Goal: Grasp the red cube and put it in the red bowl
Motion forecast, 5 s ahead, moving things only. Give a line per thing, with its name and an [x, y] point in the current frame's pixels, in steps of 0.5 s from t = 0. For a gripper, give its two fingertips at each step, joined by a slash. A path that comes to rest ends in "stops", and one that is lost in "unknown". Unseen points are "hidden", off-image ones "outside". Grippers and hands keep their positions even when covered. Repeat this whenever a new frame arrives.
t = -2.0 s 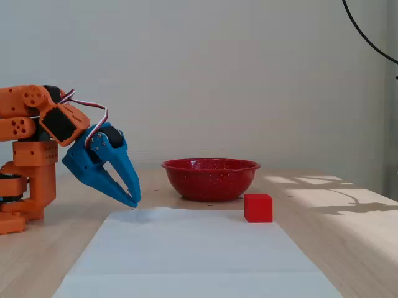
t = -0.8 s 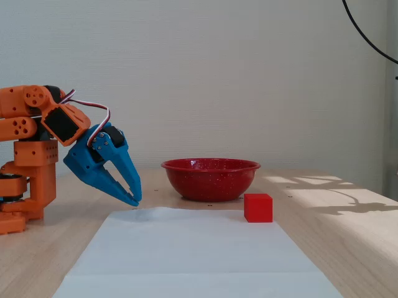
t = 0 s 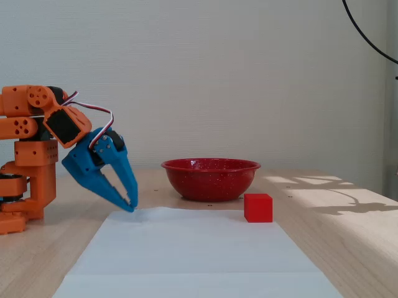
red cube: [258, 208] [258, 208] [258, 208] [258, 208] [258, 208] [258, 208] [258, 208] [258, 208] [249, 207] [237, 201] [225, 147]
blue gripper: [132, 211]/[135, 207] [139, 183]/[142, 179] [162, 160]/[168, 157] [201, 157]/[213, 154] [223, 171]/[255, 164] [224, 189]/[286, 165] [223, 213]/[293, 190] [230, 219]/[294, 200] [233, 219]/[269, 213] [224, 212]/[254, 211] [214, 160]/[242, 154]

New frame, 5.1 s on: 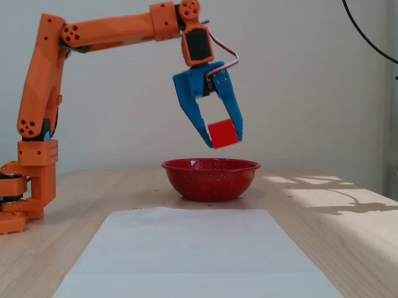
red cube: [223, 133] [210, 125] [200, 119] hidden hidden hidden hidden hidden hidden hidden hidden
blue gripper: [212, 148]/[240, 140] [202, 138]/[225, 129] [193, 134]/[213, 123] [190, 150]/[215, 138] [182, 127]/[195, 119] [173, 115]/[176, 111] [162, 153]/[165, 148] [159, 188]/[161, 184] [142, 199]/[145, 195] [141, 201]/[144, 196] [140, 202]/[142, 197]

